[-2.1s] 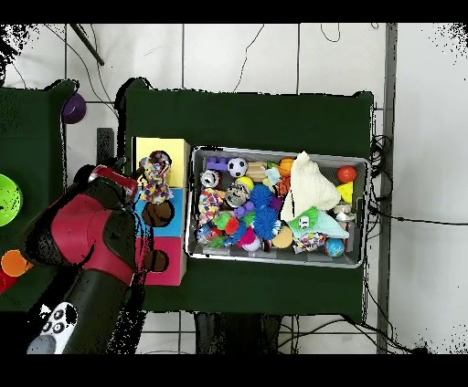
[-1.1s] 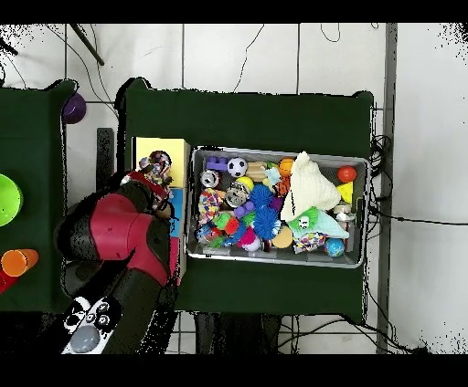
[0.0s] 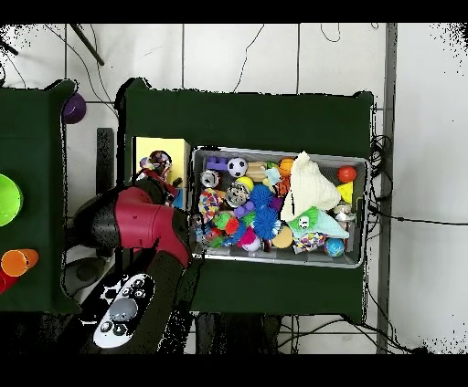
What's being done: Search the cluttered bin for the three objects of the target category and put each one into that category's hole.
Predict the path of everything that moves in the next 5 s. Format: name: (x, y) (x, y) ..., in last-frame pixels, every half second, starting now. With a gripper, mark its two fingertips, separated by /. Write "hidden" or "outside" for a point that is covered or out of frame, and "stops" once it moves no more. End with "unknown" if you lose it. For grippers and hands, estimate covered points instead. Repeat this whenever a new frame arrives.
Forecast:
gripper: (168, 169)/(180, 178) (169, 170)/(180, 178) (172, 173)/(172, 173) (172, 172)/(172, 172) (171, 162)/(171, 162) (167, 154)/(167, 154) (165, 151)/(165, 151) stops

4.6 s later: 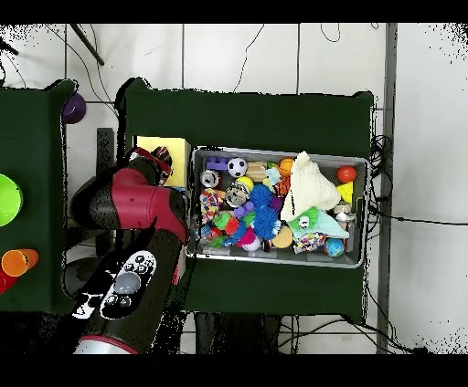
gripper: (166, 150)/(166, 150) (166, 150)/(166, 150) (166, 150)/(166, 150) (166, 150)/(166, 150) (166, 150)/(166, 150) (166, 150)/(166, 150) (166, 151)/(166, 151) (166, 151)/(166, 151) (170, 159)/(170, 159) (170, 160)/(170, 160) (171, 162)/(171, 162)

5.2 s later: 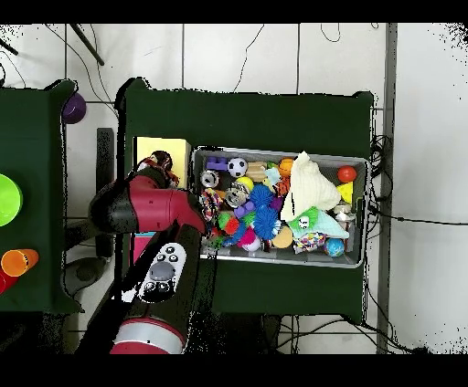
gripper: (169, 162)/(170, 162) (160, 156)/(171, 163) (160, 157)/(171, 163) (167, 163)/(167, 163) (167, 164)/(167, 164) (165, 162)/(165, 162) (157, 159)/(170, 165) (157, 159)/(169, 165) (163, 162)/(164, 163) (166, 163)/(166, 163) (168, 163)/(168, 163)

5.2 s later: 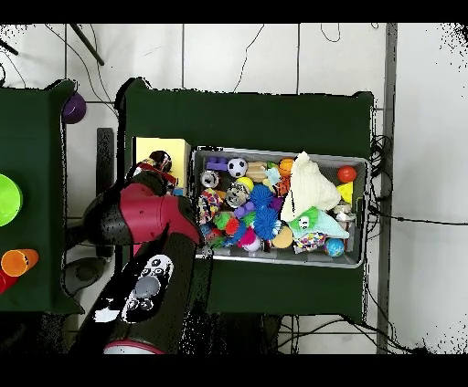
gripper: (168, 162)/(168, 162) (155, 156)/(169, 162) (160, 155)/(175, 161) (160, 155)/(175, 161) (155, 147)/(171, 153) (146, 128)/(163, 132) (143, 127)/(161, 131) (169, 145)/(185, 151) (169, 158)/(184, 165) (168, 158)/(182, 165) (168, 167)/(183, 174)

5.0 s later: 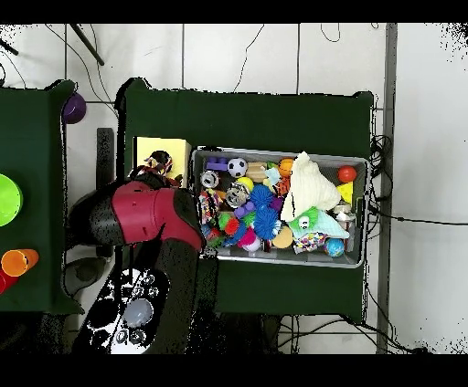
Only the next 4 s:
gripper: (169, 168)/(183, 175) (176, 177)/(176, 177) (173, 175)/(173, 175) (167, 172)/(167, 172) (163, 175)/(163, 175) (162, 174)/(162, 174) (160, 175)/(160, 175) (165, 181)/(165, 181) (165, 184)/(165, 184)

